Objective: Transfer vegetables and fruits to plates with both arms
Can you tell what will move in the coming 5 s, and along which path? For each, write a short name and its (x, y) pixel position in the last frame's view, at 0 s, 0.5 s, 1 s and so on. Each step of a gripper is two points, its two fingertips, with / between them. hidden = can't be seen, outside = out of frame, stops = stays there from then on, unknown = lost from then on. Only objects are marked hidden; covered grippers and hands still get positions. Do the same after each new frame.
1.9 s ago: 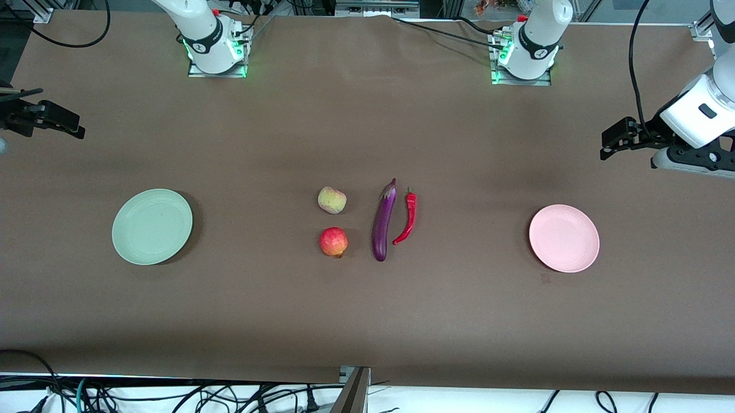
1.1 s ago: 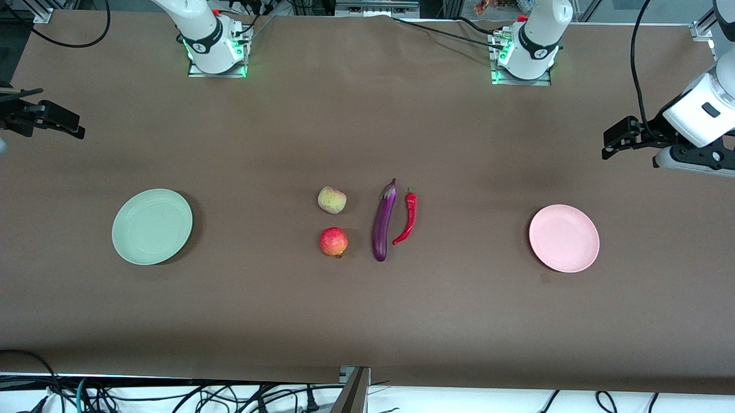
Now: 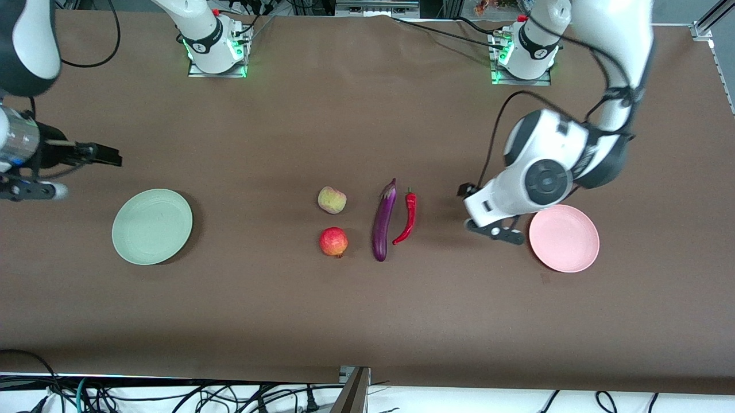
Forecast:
red chili pepper: (408, 218) (408, 218) (413, 218) (458, 223) (503, 227) hidden (567, 239) (562, 237) stops
yellow-green peach: (332, 200) (332, 200) (332, 200) (332, 200) (332, 200) (332, 200) (332, 200) (332, 200) (300, 203) (223, 209) (150, 214)
robot's left gripper: (465, 197)/(498, 207) (407, 221)/(437, 228) (402, 214)/(427, 220) (420, 220)/(425, 221) (495, 230)/(500, 231) (565, 251)/(571, 253) (572, 241)/(578, 244) (560, 232)/(582, 239) (534, 227)/(566, 241) (457, 211)/(488, 219) (377, 205)/(407, 213)
robot's right gripper: (77, 163)/(119, 164) (160, 199)/(197, 198) (227, 211)/(261, 214) (280, 210)/(311, 214) (307, 203)/(336, 209) (310, 202)/(339, 208) (315, 200)/(344, 205) (319, 197)/(346, 202) (305, 200)/(331, 203) (195, 209)/(224, 212) (129, 214)/(156, 216)

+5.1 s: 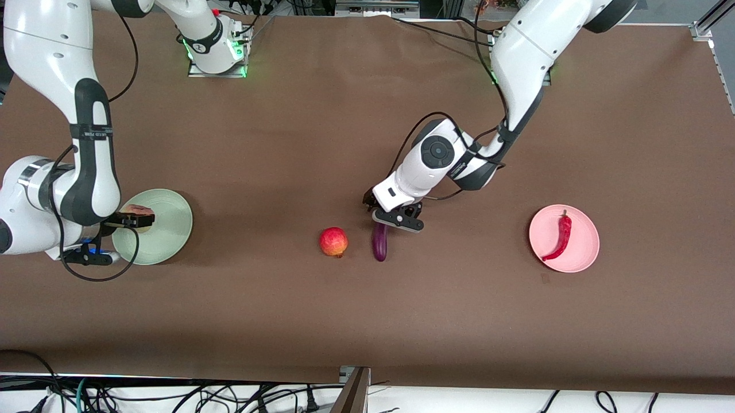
yellow-green peach: (139, 216) (136, 224) (136, 230) stops
purple eggplant: (384, 221) (393, 224) (452, 230) (555, 229) (579, 228) stops
red pomegranate: (333, 242) (333, 242) (333, 242) (333, 242) (333, 242) (333, 242) (333, 242) (333, 242) (333, 242) (333, 242) (293, 242)
robot's left gripper: (370, 208)/(398, 217) (377, 214)/(391, 220) (438, 216)/(450, 219) (567, 223)/(580, 227) (580, 221)/(591, 227) (578, 218)/(596, 228) (573, 219)/(602, 236) (599, 212)/(639, 230) (644, 189)/(694, 196) (621, 154)/(668, 154) (609, 151)/(655, 153)
robot's right gripper: (123, 216)/(150, 218) (120, 226)/(146, 228) (120, 229)/(147, 231) (133, 231)/(165, 230) (208, 233)/(242, 232) (293, 234)/(326, 237) (309, 241)/(340, 243) (320, 238)/(350, 239) (318, 242)/(348, 241) (321, 245)/(347, 243) (286, 249)/(313, 245)

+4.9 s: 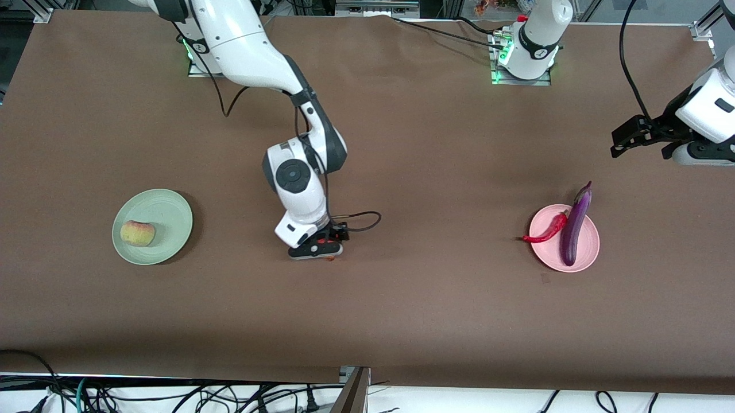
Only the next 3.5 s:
red pomegranate: (326, 243) (212, 239) (158, 228) (164, 226) stops
robot's left gripper: (613, 153)/(660, 154) (605, 150)/(651, 152) (603, 150)/(649, 151) (603, 150)/(650, 151) (603, 149)/(650, 151) (602, 149)/(649, 151) stops
robot's right gripper: (310, 247)/(336, 245) (197, 246)/(224, 238) (141, 231)/(166, 225) (148, 231)/(173, 226) (127, 228)/(158, 221) (105, 217)/(139, 211) (86, 177)/(128, 179) (86, 124)/(131, 125)

